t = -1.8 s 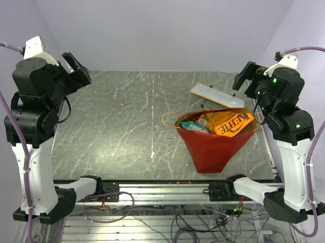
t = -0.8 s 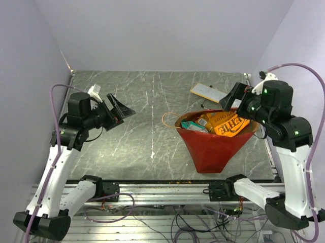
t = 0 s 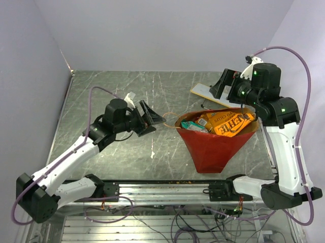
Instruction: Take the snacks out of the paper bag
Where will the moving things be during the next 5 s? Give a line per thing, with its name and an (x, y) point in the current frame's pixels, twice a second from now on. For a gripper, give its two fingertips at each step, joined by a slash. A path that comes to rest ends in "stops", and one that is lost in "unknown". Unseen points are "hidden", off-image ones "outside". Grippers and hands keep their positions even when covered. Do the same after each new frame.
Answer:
red paper bag: (214, 137) (214, 137) (212, 137) (191, 136) (176, 135) (175, 135) (169, 134) (146, 129) (144, 129) (146, 130) (147, 130)
orange Kettle chips bag: (226, 124) (226, 124) (225, 123) (205, 124) (191, 126) (190, 126) (184, 124) (161, 120) (158, 119) (161, 119) (162, 120)
teal snack packet: (194, 128) (194, 128) (192, 128) (173, 126) (160, 124) (159, 124) (155, 124) (135, 120) (131, 122) (133, 123) (134, 123)
robot's left gripper: (156, 128)/(165, 120) (172, 119)/(180, 115) (175, 125)/(176, 125) (151, 113)/(151, 113) (139, 113)/(139, 113) (140, 115)/(140, 115) (135, 109)/(135, 109) (115, 102)/(115, 102) (115, 110)/(115, 110) (116, 114)/(116, 114) (119, 114)/(119, 114)
robot's right gripper: (211, 89)/(230, 93) (222, 96)/(241, 101) (229, 106)/(248, 112) (226, 114)/(246, 122) (216, 120)/(231, 130) (213, 118)/(213, 118) (199, 116)/(200, 116) (166, 116)/(166, 116) (175, 110)/(175, 110) (175, 112)/(184, 116) (173, 108)/(177, 110)

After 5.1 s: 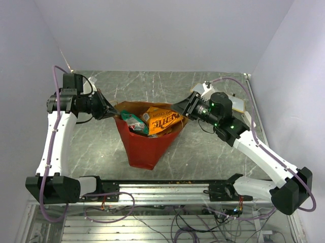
red paper bag: (148, 130) (149, 130) (184, 131) (189, 131) (187, 133) stops
orange Kettle chips bag: (162, 120) (163, 119) (189, 113) (189, 115) (185, 116) (184, 117) (184, 119) (184, 119) (183, 112) (146, 89) (126, 80)
teal snack packet: (135, 123) (136, 122) (171, 127) (175, 133) (173, 136) stops
robot's left gripper: (120, 113)/(120, 113) (122, 109)/(122, 109) (153, 120)/(153, 120) (163, 130)/(168, 127) (137, 123)/(154, 115) (185, 121)/(204, 126) (180, 124)/(194, 129) (182, 120)/(182, 120) (179, 110)/(179, 110) (149, 76)/(149, 76) (127, 59)/(127, 59)
robot's right gripper: (171, 106)/(175, 108) (175, 101)/(175, 101) (208, 95)/(208, 95) (212, 97)/(212, 97) (207, 95)/(208, 95) (206, 96)/(206, 96) (206, 96)/(207, 96) (207, 97)/(207, 97) (208, 96)/(208, 96) (211, 98)/(211, 98) (211, 101)/(211, 101)

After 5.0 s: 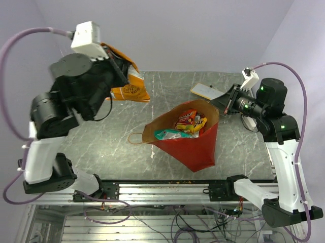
red paper bag: (187, 135) (187, 135) (191, 134) (191, 134) (190, 135) (187, 135) (178, 138) (180, 137) (182, 136) (185, 135) (193, 130)
orange Kettle chips bag: (125, 79) (123, 82) (117, 99) (99, 91) (99, 87) (99, 107) (97, 119) stops
teal snack packet: (173, 135) (173, 135) (175, 133) (175, 133) (175, 134) (173, 135) (166, 139) (167, 138) (169, 137) (170, 135) (177, 134)
robot's left gripper: (128, 60)/(128, 60) (118, 76)/(118, 76) (124, 84)/(124, 84) (93, 75)/(93, 75) (93, 74)/(93, 74) (98, 122)/(99, 117) (103, 138)/(109, 125) (129, 129)/(142, 120) (128, 143)/(144, 140) (132, 149)/(137, 149) (165, 137)/(165, 137)
robot's right gripper: (210, 101)/(211, 101) (206, 105)/(206, 105) (208, 103)/(208, 103) (205, 97)/(205, 97) (198, 98)/(198, 98) (193, 99)/(193, 99) (168, 124)/(168, 123) (175, 110)/(175, 110) (183, 109)/(183, 108) (190, 104)/(190, 103) (219, 81)/(219, 81)

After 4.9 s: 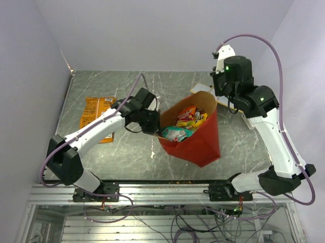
red paper bag: (193, 130) (195, 127) (195, 129) (194, 131) (193, 135) stops
teal snack packet: (177, 134) (182, 132) (183, 135) (184, 140) (186, 144) (186, 146) (185, 146) (181, 143) (177, 127) (117, 106) (91, 112)
robot's left gripper: (163, 137)/(163, 137) (165, 148)/(165, 148) (156, 132)/(166, 134) (190, 142)/(191, 142) (190, 163)/(190, 163) (184, 143)/(191, 147) (182, 142)/(191, 148) (183, 143)/(183, 143) (176, 130)/(176, 130) (127, 98)/(127, 98) (98, 108)/(98, 108)
robot's right gripper: (217, 82)/(217, 82) (195, 91)/(196, 90) (189, 100)/(189, 99) (193, 95)/(193, 94) (199, 99)/(199, 99) (199, 99)/(199, 99) (197, 97)/(198, 97) (199, 100)/(200, 100) (200, 100)/(200, 100) (200, 101)/(201, 101) (196, 100)/(196, 100)

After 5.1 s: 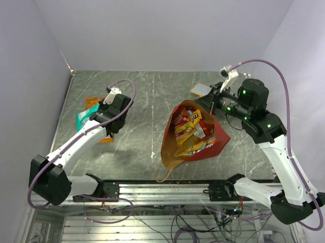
teal snack packet: (90, 117) (98, 126) (100, 130) stops
robot's left gripper: (95, 114)/(95, 114) (97, 121)/(105, 124) (108, 106)/(125, 106) (152, 123)/(168, 128) (179, 139)/(191, 147) (181, 127)/(195, 135) (184, 132)/(198, 140) (181, 133)/(195, 140) (186, 134)/(195, 139) (180, 129)/(194, 135) (184, 131)/(186, 132)
robot's right gripper: (195, 100)/(196, 100) (194, 101)/(195, 101) (191, 103)/(191, 103) (188, 101)/(189, 101) (188, 100)/(189, 100) (189, 100)/(189, 100) (191, 100)/(191, 99) stops

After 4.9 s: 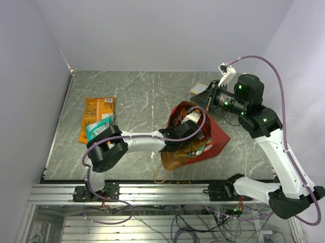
robot's left gripper: (183, 131)/(187, 133) (184, 134)/(184, 134) (189, 135)/(189, 135) (183, 130)/(183, 130) (175, 110)/(175, 110) (156, 91)/(156, 91) (129, 79)/(129, 79) (119, 84)/(119, 84) (179, 138)/(179, 138) (183, 140)/(195, 151) (180, 139)/(193, 149)
robot's right gripper: (191, 98)/(191, 98) (189, 96)/(190, 96) (189, 96)/(189, 96) (193, 93)/(193, 93) (196, 91)/(197, 91) (197, 91)/(197, 91) (196, 91)/(197, 91) (194, 92)/(195, 92) (193, 94)/(194, 93) stops

